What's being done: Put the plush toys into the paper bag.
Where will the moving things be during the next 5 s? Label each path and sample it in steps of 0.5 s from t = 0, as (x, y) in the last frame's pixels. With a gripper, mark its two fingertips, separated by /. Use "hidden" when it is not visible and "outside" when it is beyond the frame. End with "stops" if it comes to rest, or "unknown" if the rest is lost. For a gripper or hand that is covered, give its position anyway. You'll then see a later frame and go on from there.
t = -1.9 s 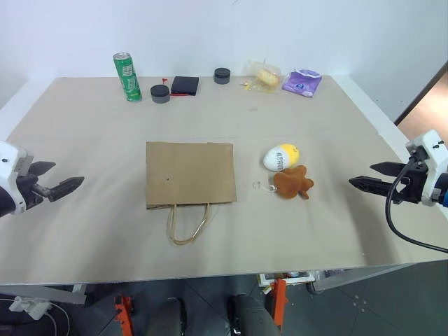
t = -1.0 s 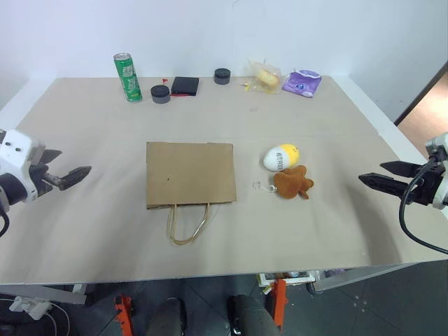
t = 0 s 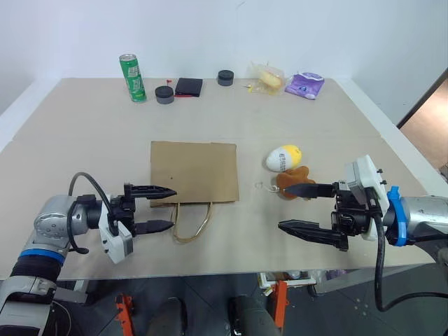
brown paper bag: (194, 174) (194, 174) (195, 173) (196, 165) (197, 162) (195, 157) (195, 153) (195, 151) (196, 150) (197, 146) (195, 146)
brown plush toy: (294, 183) (294, 183) (294, 183) (291, 182) (289, 182) (287, 181) (287, 181) (285, 181) (284, 179) (224, 155) (202, 153)
white and yellow egg plush: (283, 158) (283, 158) (283, 158) (281, 158) (278, 158) stops
left gripper: (177, 192)/(174, 224) (195, 205)/(191, 235) (199, 193)/(197, 204) (199, 156)/(199, 159) (190, 117)/(192, 120) (183, 86)/(185, 88) (189, 98)/(192, 100) (190, 98)/(193, 101) (188, 95)/(190, 97) stops
right gripper: (283, 190)/(278, 225) (281, 188)/(275, 223) (279, 187)/(271, 220) (258, 178)/(247, 201) (231, 163)/(224, 173) (214, 154)/(211, 157) (215, 165)/(211, 168) (277, 171)/(264, 178) (291, 173)/(281, 181) (232, 152)/(224, 159) (210, 146)/(200, 153)

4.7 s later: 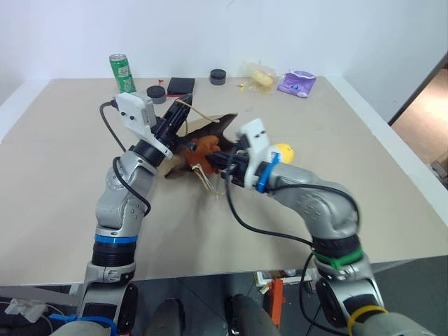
white and yellow egg plush: (276, 155) (276, 155) (276, 155) (276, 155) (268, 151) (259, 129) (212, 128) (179, 148) (186, 154) (193, 160) (195, 158)
left gripper: (189, 93)/(192, 95) (188, 93)/(191, 95) (187, 92)/(190, 94) (183, 82)/(186, 84) (176, 71)/(179, 74) (173, 78)/(177, 80) (175, 80)/(178, 82) (176, 80)/(179, 82) (179, 80)/(182, 82) stops
right gripper: (212, 150)/(205, 157) (209, 142)/(197, 151) (205, 134)/(189, 145) (240, 135)/(217, 152) (281, 144)/(263, 159) (271, 125)/(255, 134) (224, 123)/(210, 135) (192, 137)/(179, 152) (212, 135)/(197, 152) (227, 180)/(220, 211) (229, 163)/(224, 184)

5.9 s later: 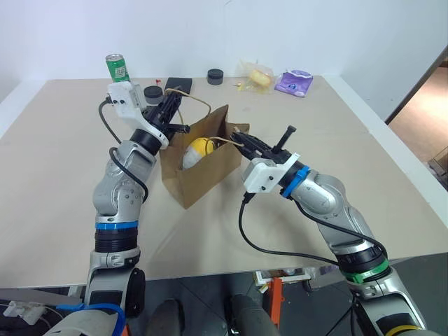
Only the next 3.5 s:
brown paper bag: (202, 158) (202, 158) (202, 158) (203, 158) (202, 156) (206, 158) (214, 173) (221, 198)
white and yellow egg plush: (198, 155) (196, 156) (195, 157) hidden hidden hidden hidden (216, 200)
left gripper: (179, 86)/(182, 88) (169, 112)/(186, 113) (167, 142)/(181, 156) (173, 158)/(184, 178) (178, 155)/(194, 174) (189, 165)/(193, 168) (188, 176)/(191, 178) (189, 200)/(193, 203)
right gripper: (234, 132)/(231, 136) (259, 129)/(237, 158) (223, 163)/(215, 172) (195, 161)/(191, 164) (188, 155)/(183, 159) (186, 155)/(181, 158) (286, 143)/(283, 169) (307, 147)/(314, 180)

